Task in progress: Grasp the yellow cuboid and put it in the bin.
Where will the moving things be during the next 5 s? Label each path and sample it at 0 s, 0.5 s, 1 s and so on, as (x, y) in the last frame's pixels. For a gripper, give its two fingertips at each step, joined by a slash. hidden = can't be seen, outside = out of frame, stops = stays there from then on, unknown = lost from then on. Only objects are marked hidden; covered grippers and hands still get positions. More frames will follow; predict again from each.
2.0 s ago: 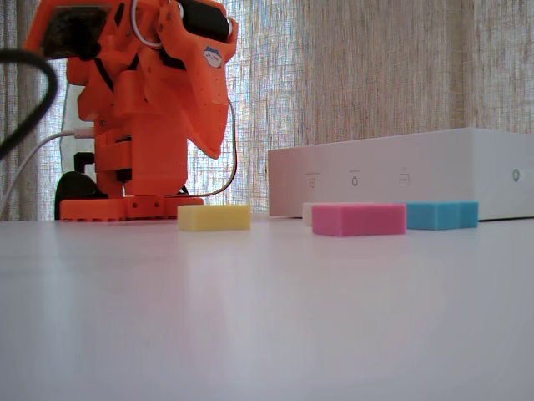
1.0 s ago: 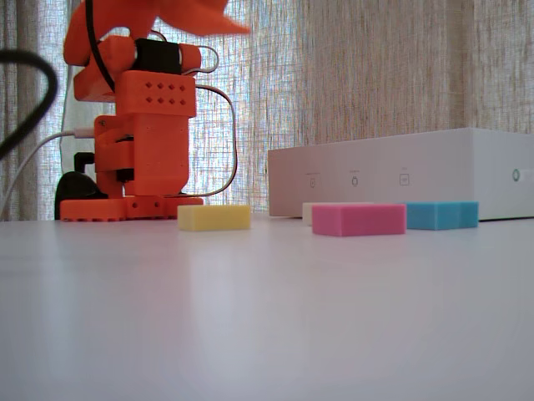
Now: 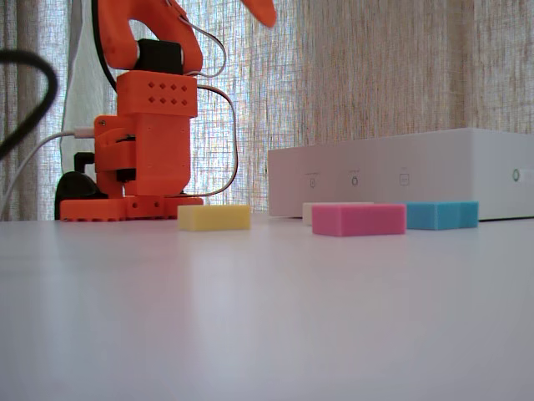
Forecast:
yellow cuboid: (214, 218) (214, 218) (214, 218) (214, 218) (210, 218) (207, 218) hidden hidden (380, 110) hidden hidden
orange robot gripper: (271, 25)/(300, 0) (222, 138)/(262, 84) (191, 181)/(226, 150) (191, 219)/(231, 194) (194, 220)/(225, 209) (197, 221)/(219, 224) outside outside (376, 104)/(402, 82) (418, 4)/(413, 0) outside

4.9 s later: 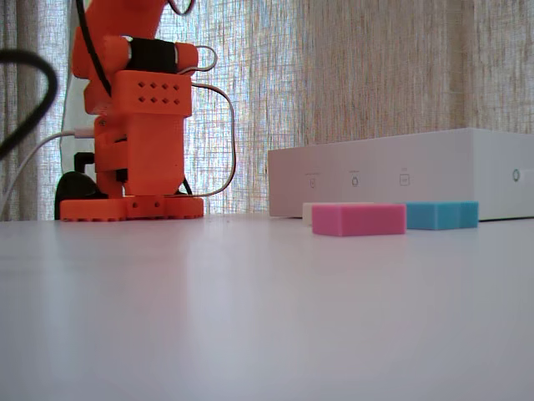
orange robot gripper: outside outside (193, 156)/(200, 138) (194, 156)/(195, 150) stops

